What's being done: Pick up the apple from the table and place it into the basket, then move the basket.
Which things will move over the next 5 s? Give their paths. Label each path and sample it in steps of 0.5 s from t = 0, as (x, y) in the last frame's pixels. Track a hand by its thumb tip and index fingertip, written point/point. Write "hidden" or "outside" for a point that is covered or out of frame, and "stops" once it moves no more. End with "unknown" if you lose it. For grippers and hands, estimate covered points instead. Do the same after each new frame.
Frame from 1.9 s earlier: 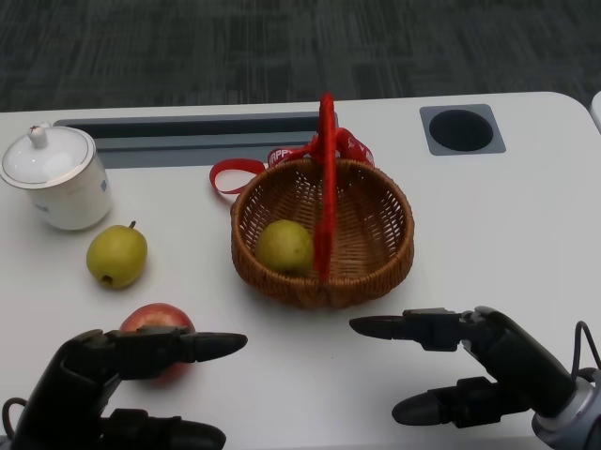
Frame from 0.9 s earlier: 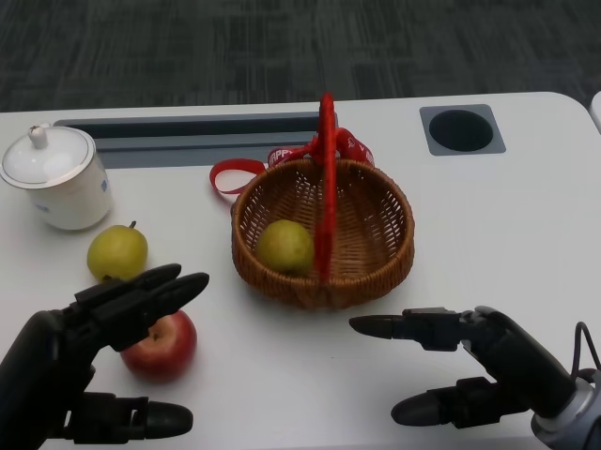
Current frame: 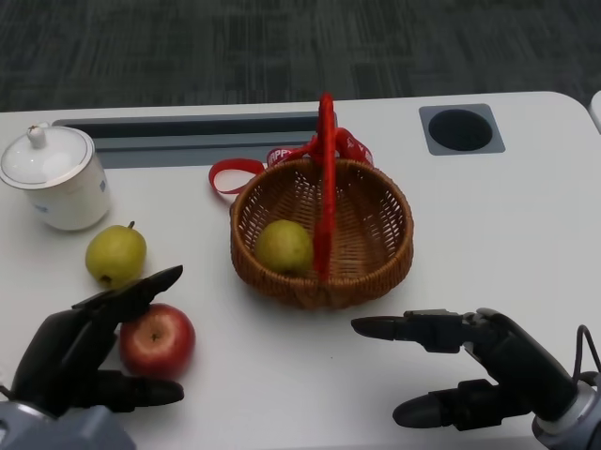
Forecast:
red apple: (157, 343) (163, 329) (166, 334) (168, 302) (188, 253) (231, 211) (260, 184) (276, 187) (328, 212) (356, 233) (353, 246)
left robot hand: (183, 393)/(182, 269) (201, 372)/(188, 257) (207, 372)/(189, 269) (214, 338)/(187, 241) (236, 298)/(209, 199) (276, 262)/(257, 157) (298, 232)/(288, 129) (308, 228)/(304, 130) (311, 235)/(304, 117) (291, 255)/(285, 125) (259, 287)/(262, 160)
right robot hand: (394, 414)/(352, 324) (396, 419)/(355, 329) (397, 414)/(357, 328) (397, 410)/(357, 328) (396, 410)/(355, 330) (394, 414)/(353, 334) (393, 421)/(352, 340) (393, 425)/(352, 345) (395, 426)/(353, 345) (407, 408)/(364, 329) (424, 380)/(379, 301)

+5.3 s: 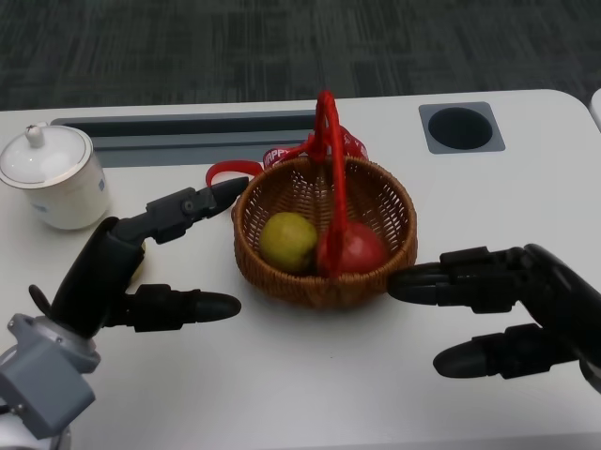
red apple: (352, 254) (354, 254) (354, 254) (354, 251) (353, 248) (349, 248) (342, 251) (347, 266) (353, 282) (346, 252) (366, 216)
wicker basket with red handle: (325, 226) (327, 226) (327, 226) (325, 227) (322, 229) (320, 232) (317, 237) (325, 248) (335, 261) (331, 228) (361, 185)
green pear: (288, 242) (290, 242) (290, 242) (289, 245) (288, 248) (286, 257) (283, 269) (285, 271) (287, 274) (283, 239) (316, 193)
left robot hand: (239, 306)/(248, 181) (236, 338)/(247, 223) (236, 354)/(248, 244) (236, 355)/(248, 251) (237, 356)/(248, 258) (241, 357)/(251, 265) (245, 356)/(254, 266) (242, 349)/(249, 262) (238, 343)/(242, 259) (237, 356)/(239, 270) (232, 368)/(231, 281)
right robot hand: (435, 363)/(388, 285) (433, 308)/(380, 239) (411, 270)/(352, 210) (406, 279)/(353, 220) (401, 287)/(354, 230) (393, 293)/(353, 241) (385, 296)/(348, 250) (390, 317)/(348, 283) (397, 344)/(349, 323) (379, 314)/(338, 291) (397, 270)/(349, 247)

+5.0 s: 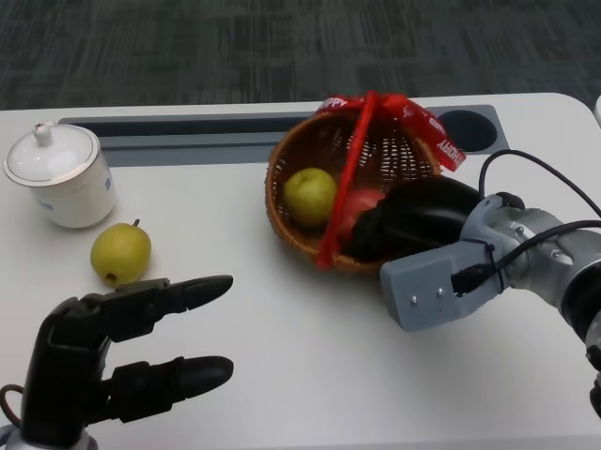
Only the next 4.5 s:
red apple: (362, 220) (413, 180) (456, 146) (458, 148) (447, 174) stops
wicker basket with red handle: (355, 188) (410, 161) (456, 139) (458, 139) (444, 148) stops
green pear: (311, 197) (373, 162) (427, 132) (431, 132) (421, 141) (418, 143) (416, 145) stops
left robot hand: (232, 368)/(232, 280) (218, 410)/(216, 322) (204, 448)/(200, 362) (195, 448)/(192, 380) (210, 442)/(206, 353) (213, 413)/(212, 326) (208, 392)/(212, 307) (207, 380)/(211, 296) (206, 372)/(209, 291) (205, 370)/(208, 290)
right robot hand: (394, 273)/(346, 249) (428, 226)/(401, 193) (457, 184)/(450, 143) (456, 184)/(453, 139) (435, 189)/(444, 120) (450, 183)/(448, 82) (437, 234)/(420, 125) (404, 298)/(366, 193) (371, 335)/(328, 241) (348, 344)/(311, 262)

